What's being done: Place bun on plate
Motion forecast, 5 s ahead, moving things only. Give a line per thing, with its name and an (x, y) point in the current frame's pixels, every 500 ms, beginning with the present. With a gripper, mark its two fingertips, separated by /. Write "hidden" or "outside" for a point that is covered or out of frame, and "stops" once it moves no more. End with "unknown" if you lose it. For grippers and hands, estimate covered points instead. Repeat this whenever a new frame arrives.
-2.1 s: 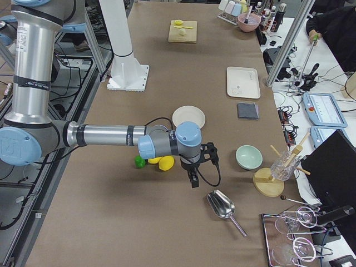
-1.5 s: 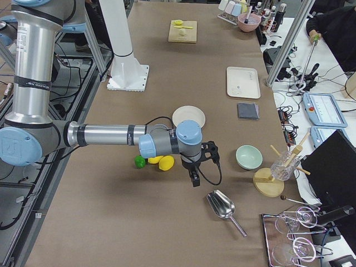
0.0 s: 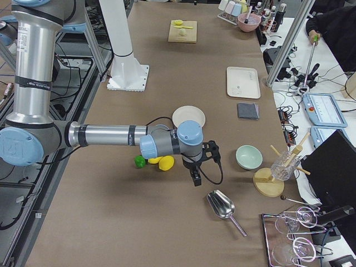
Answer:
robot's right gripper: (191, 164)/(196, 182) (190, 162)/(195, 180) (191, 161)/(196, 179) (190, 162)/(196, 180) (190, 162)/(195, 180) (188, 162)/(193, 180) (188, 162)/(193, 180) (187, 162)/(193, 180) (190, 157)/(194, 174) (198, 135)/(200, 150) (195, 123)/(196, 135)

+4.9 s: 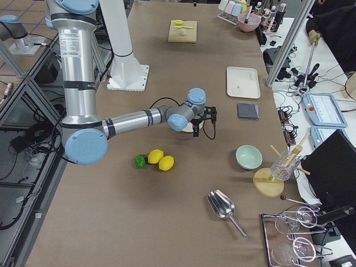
round cream plate: (189, 118) (189, 118) (188, 117) (186, 104) (184, 92) (182, 79) stops
robot's left gripper: (194, 3)/(192, 7) (194, 3)/(192, 7) (194, 3)/(192, 7) (194, 3)/(192, 7) (193, 4)/(192, 9) (187, 15)/(185, 19) (184, 23)/(182, 28) (181, 29)/(179, 33) (181, 31)/(179, 35) (181, 33)/(179, 35) (183, 34)/(181, 35)
robot's right gripper: (196, 123)/(196, 135) (193, 126)/(193, 135) (191, 130)/(191, 135) (191, 124)/(191, 125) (189, 100)/(189, 100) (181, 89)/(181, 89) (181, 87)/(180, 88) (182, 85)/(182, 86) (183, 83)/(182, 87) (184, 78)/(182, 89) (190, 78)/(188, 90)

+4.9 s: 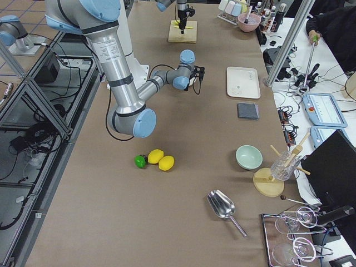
small pale bun: (183, 32) (184, 44) (184, 57) (180, 72) (181, 75) stops
robot's left gripper: (182, 34)/(181, 35) (185, 43)/(184, 44) (183, 60)/(183, 61) (179, 73)/(179, 75) (180, 77)/(180, 79) (180, 77)/(180, 79) (181, 75)/(181, 79) (189, 61)/(189, 67) (208, 28)/(206, 34) (209, 1)/(206, 5) outside/(196, 2)
robot's right gripper: (189, 78)/(187, 89) (203, 89)/(201, 102) (205, 111)/(206, 125) (202, 122)/(202, 136) (201, 124)/(202, 138) (201, 124)/(202, 139) (201, 124)/(202, 139) (203, 127)/(204, 142) (207, 148)/(212, 164) (207, 155)/(213, 171) (206, 156)/(212, 173)

